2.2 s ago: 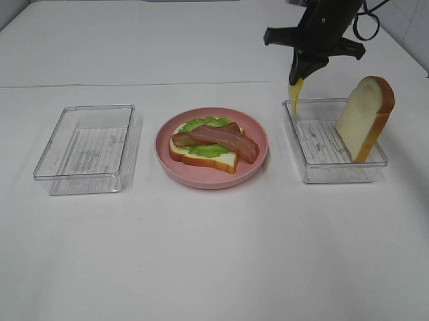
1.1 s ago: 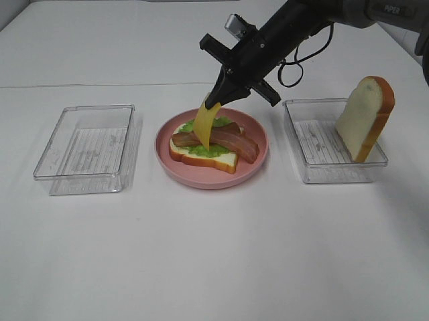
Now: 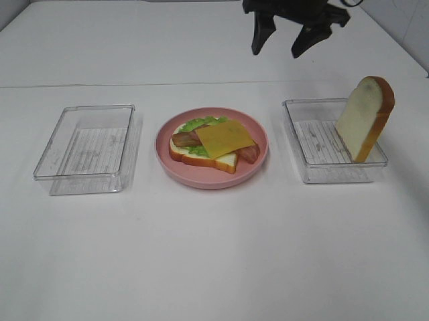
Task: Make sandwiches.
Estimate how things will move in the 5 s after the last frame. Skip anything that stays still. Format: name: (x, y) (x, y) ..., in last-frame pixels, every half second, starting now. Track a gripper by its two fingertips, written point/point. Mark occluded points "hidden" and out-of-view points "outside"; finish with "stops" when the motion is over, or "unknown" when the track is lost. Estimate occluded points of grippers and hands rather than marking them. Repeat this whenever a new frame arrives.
white bread slice: (366, 118) (366, 118) (366, 118) (366, 118) (366, 112) (307, 89) (261, 88) (232, 106) (204, 125) (213, 128) (216, 132)
black robot gripper: (255, 54)/(295, 57) (334, 33)/(377, 37) (366, 72)/(410, 80) (361, 95)/(395, 95) (364, 99)/(385, 95) (311, 74)/(330, 75) (267, 71)/(286, 76) (241, 90)/(258, 97) (214, 108)/(231, 118) (206, 101)/(246, 132) (233, 102)/(273, 123)

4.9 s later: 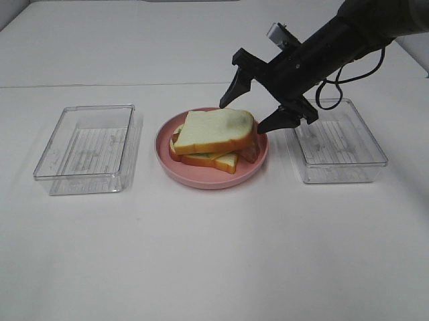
black robot gripper: (221, 107)/(259, 132) (266, 88)/(314, 98) outside outside outside outside outside outside outside outside outside

